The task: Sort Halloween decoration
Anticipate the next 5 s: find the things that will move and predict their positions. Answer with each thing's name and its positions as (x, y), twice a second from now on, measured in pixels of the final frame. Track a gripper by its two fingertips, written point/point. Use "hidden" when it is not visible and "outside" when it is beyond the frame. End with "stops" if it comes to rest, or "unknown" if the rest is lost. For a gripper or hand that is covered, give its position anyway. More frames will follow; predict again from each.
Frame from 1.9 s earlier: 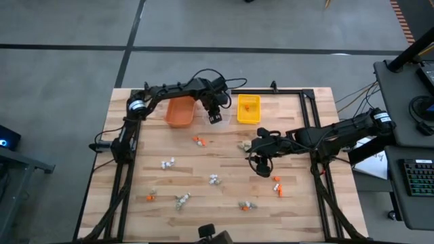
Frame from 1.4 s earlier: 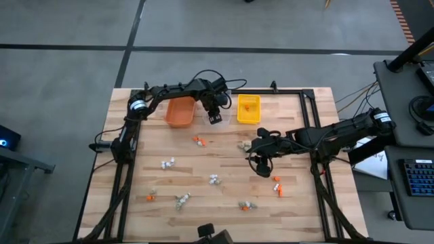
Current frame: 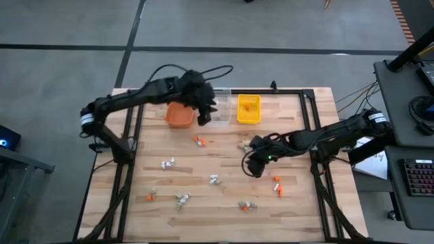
robot's left gripper: (215, 106)/(216, 111) (205, 119)/(206, 124) (200, 142)/(200, 146) (205, 162)/(204, 166) (196, 179)/(195, 187) (189, 186)/(190, 194) (188, 187)/(190, 195) (187, 188)/(190, 197) (187, 188)/(189, 197) (187, 191)/(188, 194) (188, 192)/(188, 192)
robot's right gripper: (247, 163)/(249, 159) (260, 169)/(263, 166) (265, 175)/(267, 171) (264, 171)/(265, 168) stops

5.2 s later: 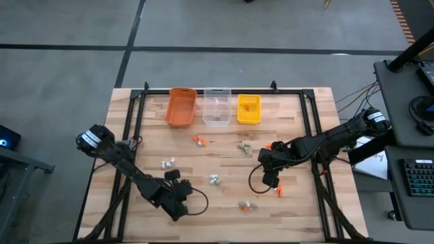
robot's left gripper: (189, 192)/(189, 192) (194, 167)/(194, 167) (189, 118)/(189, 118) (188, 101)/(188, 101) (186, 100)/(186, 100) (182, 100)/(184, 103) (189, 100)/(191, 103) (197, 118)/(198, 121) (199, 122)/(199, 125) stops
robot's right gripper: (264, 172)/(265, 168) (264, 171)/(265, 168) (260, 166)/(261, 162) (254, 151)/(256, 148) (254, 142)/(256, 139) (253, 142)/(256, 139) (251, 142)/(254, 139) (244, 144)/(246, 141) (244, 148)/(246, 146) (248, 152)/(250, 150) (245, 154)/(249, 150)

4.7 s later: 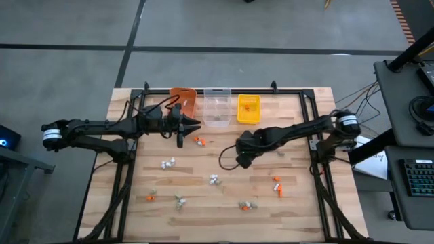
robot's left gripper: (201, 123)/(201, 127) (201, 123)/(201, 127) (201, 123)/(201, 127) (201, 123)/(201, 126) (201, 123)/(201, 126) (201, 123)/(201, 126) (201, 123)/(201, 126) (201, 122)/(201, 126) (197, 119)/(197, 122) (191, 117)/(192, 120) (192, 118)/(192, 121)
robot's right gripper: (247, 153)/(249, 150) (245, 154)/(250, 149) (246, 152)/(251, 148) (244, 154)/(249, 149) (245, 154)/(247, 153) (246, 152)/(246, 152) (239, 148)/(239, 148) (225, 132)/(225, 132) (218, 105)/(218, 104) (216, 101)/(216, 101) (215, 102)/(215, 102)

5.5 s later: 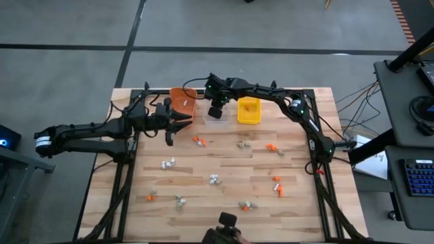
robot's left gripper: (192, 118)/(192, 121) (193, 120)/(193, 124) (196, 137)/(196, 141) (192, 149)/(192, 152) (170, 156)/(172, 158) (171, 157)/(175, 161) (170, 157)/(174, 161) (173, 159)/(175, 161) (181, 159)/(181, 159) (185, 139)/(185, 139) (186, 110)/(186, 110)
robot's right gripper: (214, 104)/(215, 101) (219, 106)/(220, 102) (223, 128)/(223, 125) (230, 145)/(230, 141) (232, 147)/(232, 143) (231, 147)/(231, 143) (231, 147)/(231, 143) (229, 146)/(230, 142) (229, 146)/(230, 142) (237, 152)/(237, 148) (239, 163)/(239, 159)

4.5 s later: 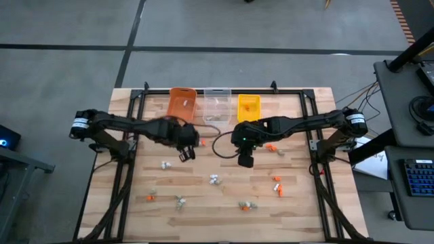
robot's left gripper: (185, 139)/(185, 139) (186, 110)/(186, 110) (180, 100)/(180, 101) (182, 105)/(183, 105) (182, 104)/(183, 106) (181, 102)/(183, 104) (185, 97)/(187, 100) (194, 117)/(195, 120) (196, 121)/(197, 124) stops
robot's right gripper: (237, 152)/(237, 148) (239, 163)/(239, 159) (242, 168)/(242, 164) (241, 166)/(242, 162) (241, 164)/(241, 161) (241, 164)/(241, 160) (239, 160)/(240, 156) (239, 152)/(240, 149) (251, 137)/(252, 134) (265, 140)/(267, 137) (267, 145)/(269, 143)

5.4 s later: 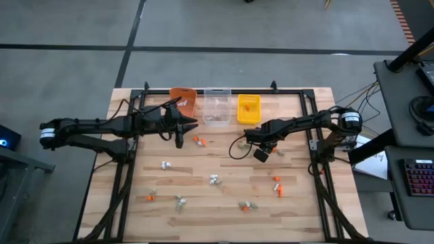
robot's left gripper: (197, 121)/(198, 124) (197, 121)/(198, 124) (197, 121)/(198, 124) (198, 129)/(199, 132) stops
robot's right gripper: (267, 147)/(269, 144) (265, 147)/(267, 145) (262, 145)/(262, 145) (259, 143)/(259, 143) (264, 143)/(264, 143) (264, 145)/(268, 141) (263, 147)/(266, 143) (263, 145)/(264, 145) (260, 142)/(261, 141) (249, 124)/(249, 124) (248, 107)/(249, 106)

